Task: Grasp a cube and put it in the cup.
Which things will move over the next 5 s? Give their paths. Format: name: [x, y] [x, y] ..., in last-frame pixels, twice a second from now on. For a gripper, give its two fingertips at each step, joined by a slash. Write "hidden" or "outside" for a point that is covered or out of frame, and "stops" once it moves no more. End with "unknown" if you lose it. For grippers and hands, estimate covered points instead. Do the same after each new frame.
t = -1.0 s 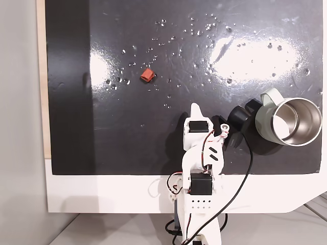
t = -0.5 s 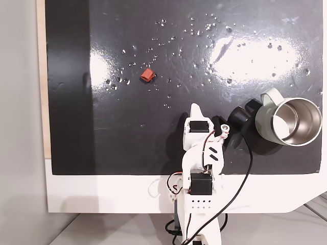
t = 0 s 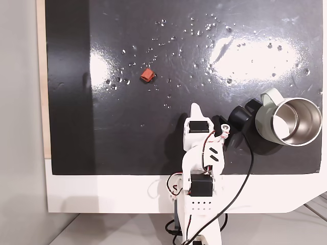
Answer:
gripper: [197, 105]/[197, 105] [190, 88]/[190, 88] [177, 73]/[177, 73] [162, 74]/[162, 74] [149, 71]/[149, 71] [144, 76]/[144, 76] [149, 77]/[144, 63] [150, 79]/[145, 64] [152, 82]/[147, 67] [152, 82]/[147, 67] [149, 81]/[145, 71]

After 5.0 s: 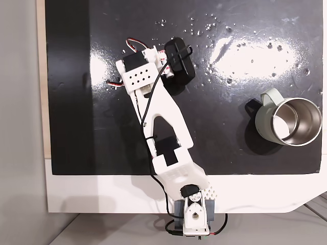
small red cube: hidden hidden hidden hidden hidden hidden hidden hidden [313, 129] [299, 129] [279, 132]
gripper: [149, 81]/[145, 71] [149, 81]/[147, 75] [147, 77]/[145, 72] [147, 69]/[145, 63] [162, 62]/[161, 55] [209, 55]/[210, 47] [262, 73]/[266, 67] [308, 114]/[314, 108] [310, 129]/[314, 124] [298, 131]/[302, 126] [297, 131]/[308, 116]

